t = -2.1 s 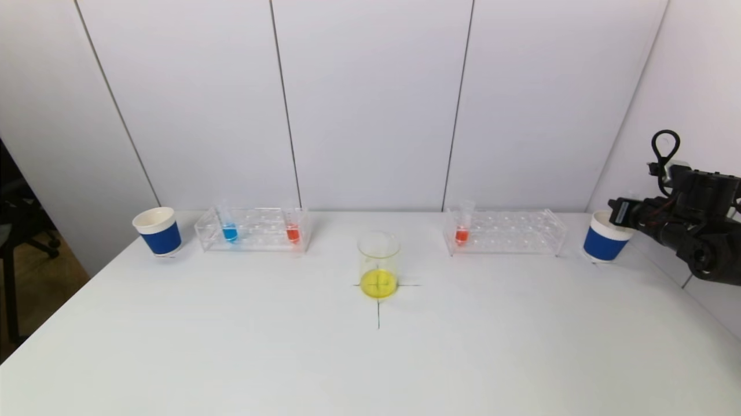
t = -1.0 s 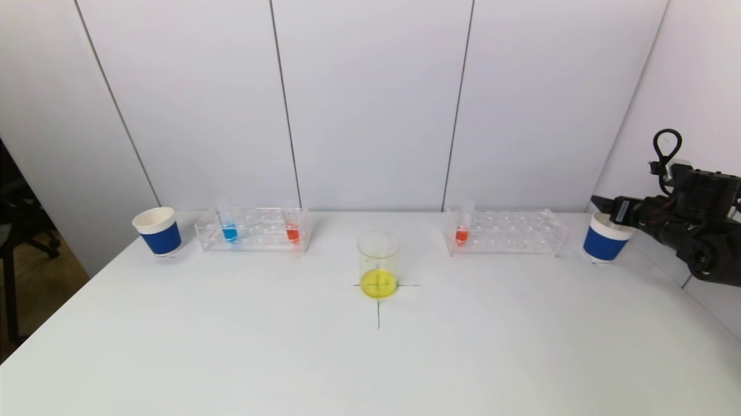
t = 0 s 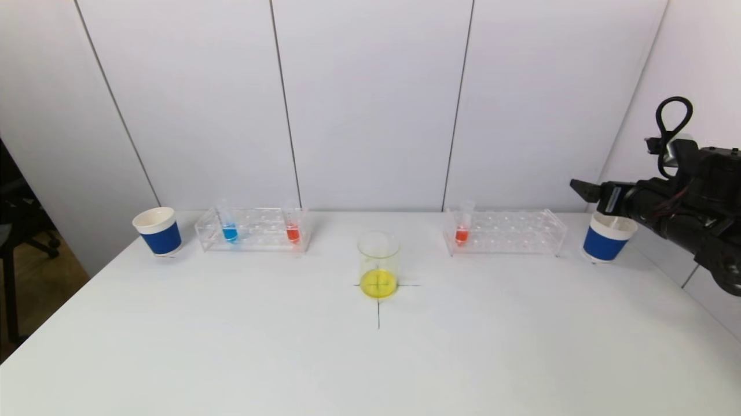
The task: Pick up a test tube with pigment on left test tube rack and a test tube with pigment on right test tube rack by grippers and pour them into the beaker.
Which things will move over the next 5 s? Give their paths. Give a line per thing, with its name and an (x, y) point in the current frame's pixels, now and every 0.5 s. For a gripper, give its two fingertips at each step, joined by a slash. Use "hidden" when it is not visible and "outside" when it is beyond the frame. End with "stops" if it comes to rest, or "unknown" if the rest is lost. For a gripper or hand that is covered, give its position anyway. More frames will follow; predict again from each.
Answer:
robot's right gripper: (579, 177)/(633, 183) (582, 172)/(643, 176) (632, 171)/(702, 180) (683, 205)/outside outside outside outside outside outside stops

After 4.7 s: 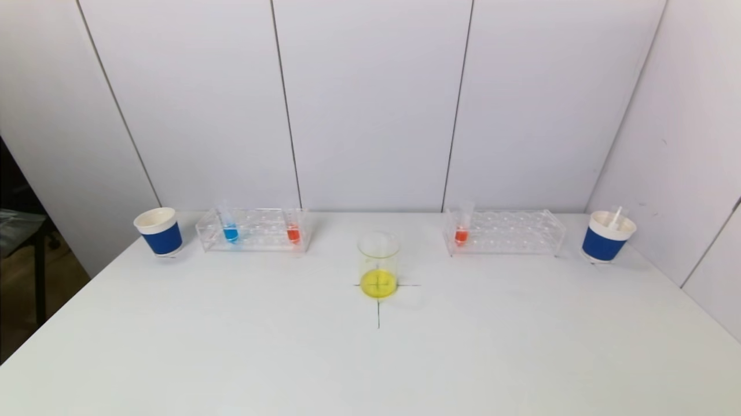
robot's left gripper: outside outside outside outside/(50, 245) (80, 201)/(158, 205) (172, 203)/(238, 206) (214, 212)/(270, 214) (237, 220)/(289, 223) (249, 219)/(298, 220) (257, 221)/(303, 223) (260, 214)/(306, 215)

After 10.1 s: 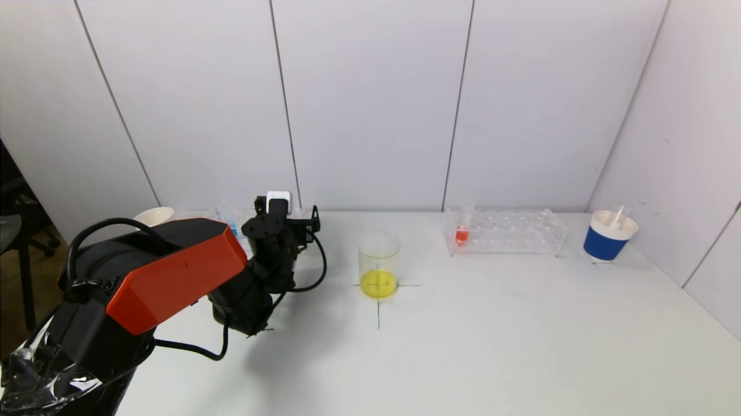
test tube with red pigment: (293, 224) (293, 224) (293, 224) (293, 224) (293, 224) (292, 221) (289, 210) (286, 189) (284, 168) (305, 162) (329, 158)
robot's left gripper: (267, 205)/(311, 204) (266, 205)/(310, 204) (268, 206)/(309, 205) (282, 205)/(294, 205) (283, 205)/(293, 205) (282, 204)/(292, 203) (279, 193)/(290, 193) (275, 174)/(286, 173) (272, 149)/(283, 149) (288, 127)/(300, 128) (331, 125)/(342, 128)

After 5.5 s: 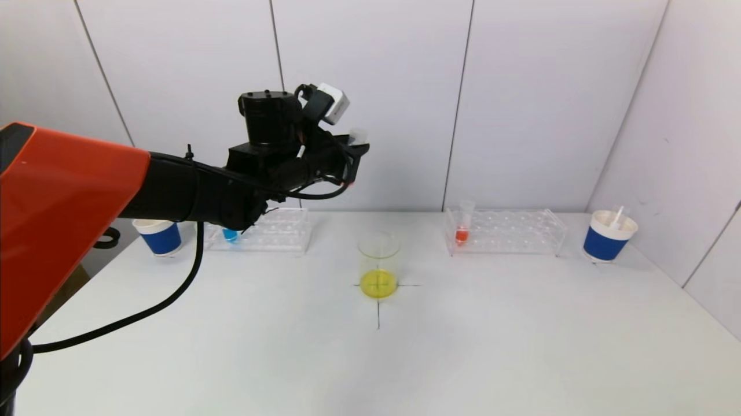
test tube with red pigment: (352, 154) (365, 169) (369, 184) (369, 190) (368, 187) (365, 186) (362, 189) (362, 193) (361, 197) stops
robot's left gripper: (353, 131)/(363, 136) (372, 143)/(380, 150) (379, 161)/(384, 171) (384, 175)/(387, 187) (382, 170)/(385, 182) (376, 171)/(379, 183) (373, 175)/(375, 187) (372, 178)/(373, 190) (372, 186)/(372, 198) stops

